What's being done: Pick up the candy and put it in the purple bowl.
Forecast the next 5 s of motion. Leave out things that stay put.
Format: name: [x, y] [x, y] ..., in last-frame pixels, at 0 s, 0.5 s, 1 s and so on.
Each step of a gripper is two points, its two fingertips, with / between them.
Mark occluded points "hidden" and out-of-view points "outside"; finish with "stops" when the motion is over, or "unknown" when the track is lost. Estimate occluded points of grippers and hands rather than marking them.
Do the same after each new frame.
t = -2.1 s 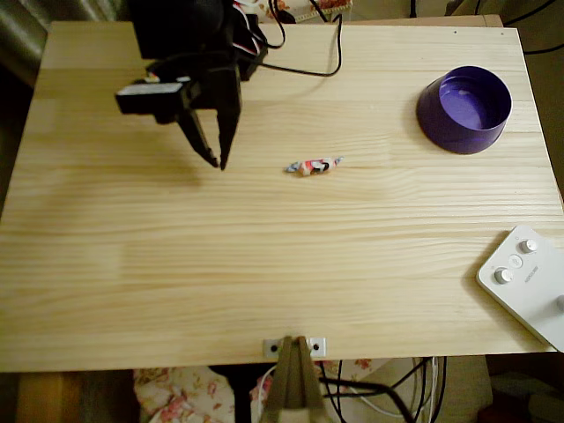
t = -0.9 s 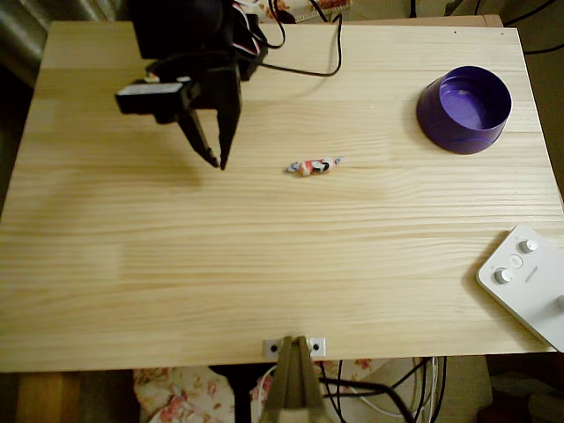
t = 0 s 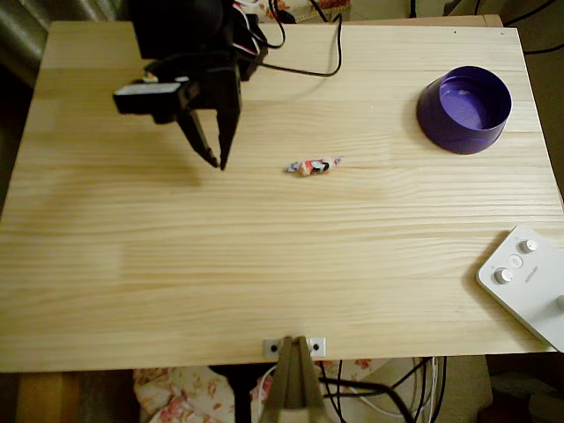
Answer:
wrapped candy: [315, 167] [315, 167] [315, 167] [315, 167] [315, 167] [315, 167] [315, 167] [315, 166] [316, 164] [317, 162] [326, 157]
gripper: [222, 169]/[222, 169] [221, 169]/[221, 169] [225, 170]/[225, 170] [248, 169]/[248, 169] [268, 154]/[268, 154] [295, 164]/[295, 164] [309, 159]/[308, 165] [315, 148]/[313, 164] [313, 157]/[310, 179] [315, 159]/[311, 180] [315, 158]/[313, 166]

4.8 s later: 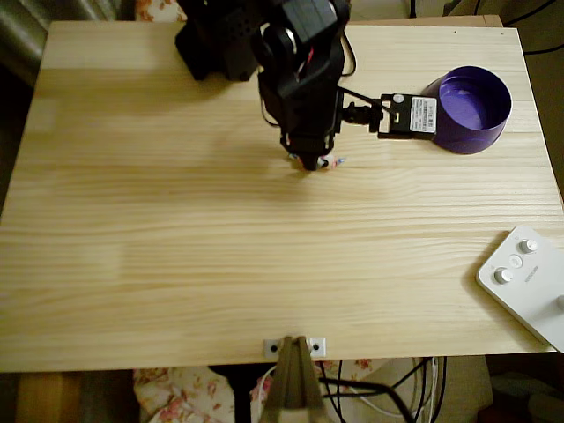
wrapped candy: [317, 161] [339, 152] [448, 58] [465, 76] [476, 91] [475, 99] [475, 108] stops
gripper: [316, 159]/[314, 167] [337, 151]/[334, 159] [446, 61]/[445, 70] [479, 70]/[478, 79] [477, 89]/[476, 98] [479, 84]/[477, 97] [420, 126]/[420, 126] [276, 179]/[276, 179] [202, 167]/[202, 167] [210, 165]/[210, 165] [210, 166]/[206, 166]

